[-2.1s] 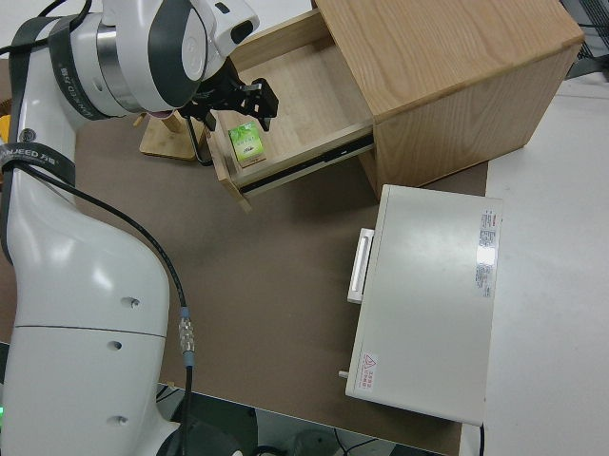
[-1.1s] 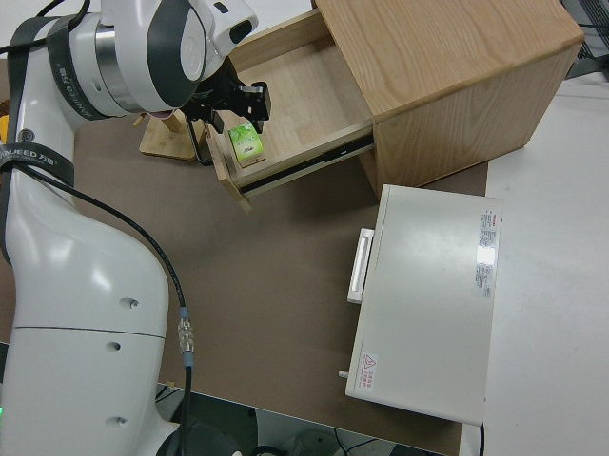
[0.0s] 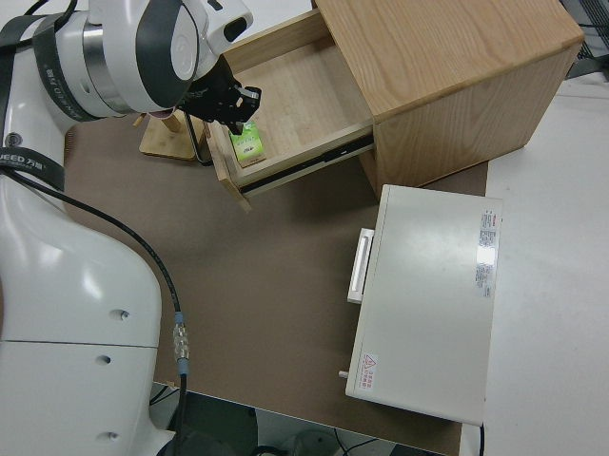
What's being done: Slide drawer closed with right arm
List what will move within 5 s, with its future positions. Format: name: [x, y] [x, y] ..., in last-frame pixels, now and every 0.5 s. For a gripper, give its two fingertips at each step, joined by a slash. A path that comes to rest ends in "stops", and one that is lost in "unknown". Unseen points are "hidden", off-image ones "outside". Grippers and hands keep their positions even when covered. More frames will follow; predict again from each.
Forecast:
wooden drawer with black handle: [280, 105] [280, 105] [280, 105] [280, 105] [280, 105] [280, 105] [280, 105] [280, 105] [288, 101] [302, 96] [329, 85]
small green carton: [246, 143] [246, 143] [246, 143] [246, 143] [246, 143] [246, 143] [246, 143] [246, 143] [256, 140] [270, 133] [300, 122]
black robot gripper: [234, 133]/[239, 133] [203, 131]/[208, 131] [173, 131]/[178, 131] [141, 144]/[146, 141] [132, 151]/[137, 147] [145, 153]/[150, 148] [164, 151]/[169, 146] [183, 149]/[188, 144] [200, 146]/[204, 142] [219, 143]/[223, 138] [249, 136]/[253, 131]

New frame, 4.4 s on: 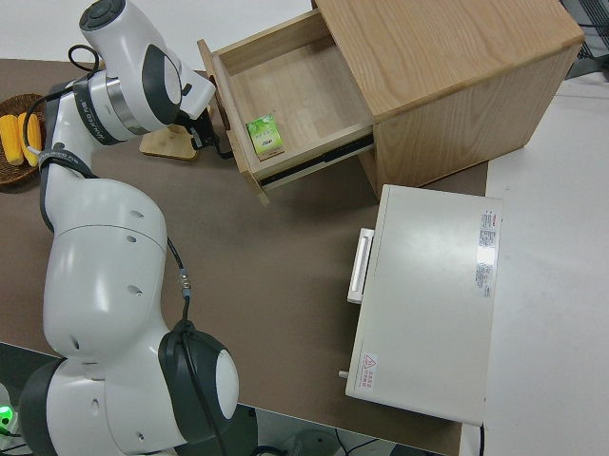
wooden drawer with black handle: [297, 98] [324, 87] [350, 76] [373, 66] [389, 60] [400, 56] stops
small green carton: [265, 136] [294, 124] [323, 112] [343, 105] hidden hidden hidden hidden hidden hidden hidden
black robot gripper: [213, 144]/[217, 140] [243, 137]/[247, 133] [272, 130]/[276, 125] [298, 124]/[302, 119] [316, 120]/[320, 115] [319, 117]/[323, 112] [290, 117]/[295, 112] [259, 123]/[264, 118] [221, 140]/[226, 136] [234, 150]/[239, 149] [222, 149]/[247, 150]

